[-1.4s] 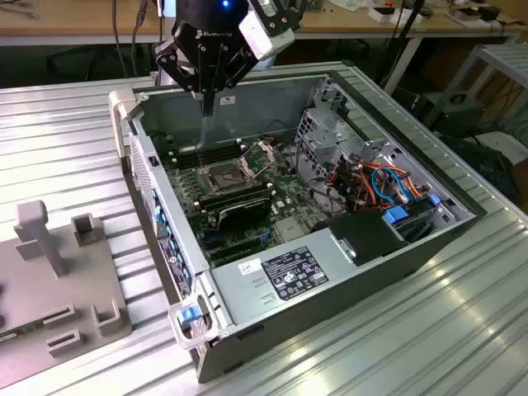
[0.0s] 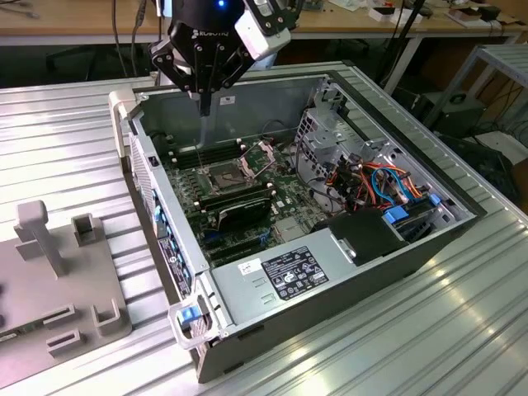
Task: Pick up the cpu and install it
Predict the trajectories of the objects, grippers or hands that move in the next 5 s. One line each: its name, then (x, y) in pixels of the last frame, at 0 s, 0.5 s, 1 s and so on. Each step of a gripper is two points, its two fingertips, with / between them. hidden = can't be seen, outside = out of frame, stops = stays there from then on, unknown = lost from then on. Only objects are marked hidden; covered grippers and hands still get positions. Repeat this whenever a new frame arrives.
gripper: (204, 113)/(203, 113) (199, 114)/(199, 114) (192, 115)/(192, 115) (185, 116)/(185, 116) (178, 117)/(178, 117) (178, 117)/(177, 117) (176, 117)/(176, 117) (169, 118)/(169, 118) (163, 119)/(163, 119) (161, 119)/(161, 119) (157, 120)/(157, 120)

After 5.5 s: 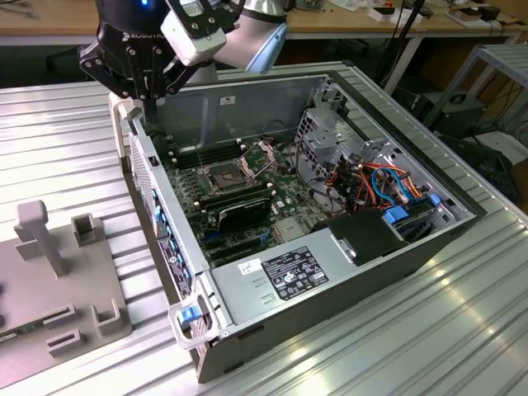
gripper: (152, 121)/(151, 121) (148, 121)/(147, 122) (145, 122)/(144, 122) (144, 122)/(144, 122) (144, 122)/(143, 122) (138, 123)/(137, 123) (136, 123)/(135, 123) stops

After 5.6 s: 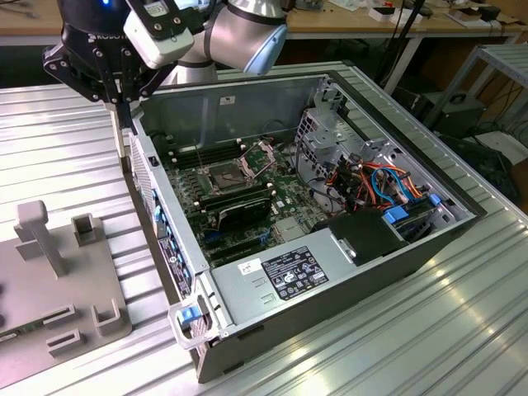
gripper: (127, 125)/(127, 125) (126, 125)/(125, 125) (126, 125)/(125, 125) (124, 125)/(123, 125) (118, 126)/(118, 126) (117, 126)/(117, 126) (116, 126)/(116, 126) (115, 127)/(114, 127) (115, 127)/(114, 127) (113, 127)/(113, 127) (108, 128)/(108, 128)

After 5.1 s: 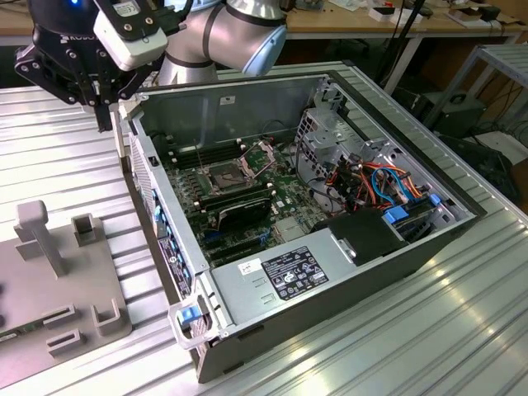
gripper: (107, 128)/(107, 128) (98, 129)/(98, 129) (90, 130)/(90, 131) (88, 131)/(87, 131) (86, 131)/(86, 131) (85, 131)/(85, 131) (85, 131)/(84, 131) (85, 131)/(84, 131) (81, 132)/(81, 132) (73, 133)/(73, 133) (59, 136)/(59, 136)

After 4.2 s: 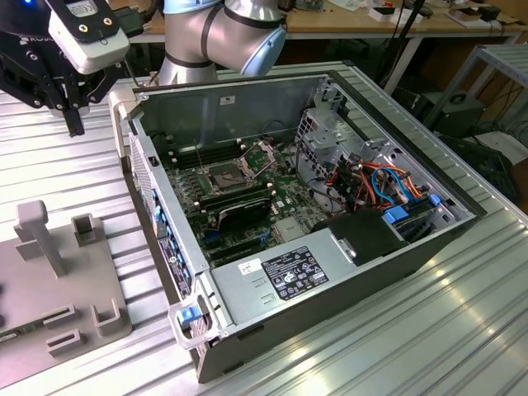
gripper: (79, 132)/(78, 132) (68, 134)/(67, 134) (54, 137)/(53, 137) (39, 139)/(38, 139) (20, 143)/(20, 143) (11, 144)/(10, 144) outside outside outside outside outside

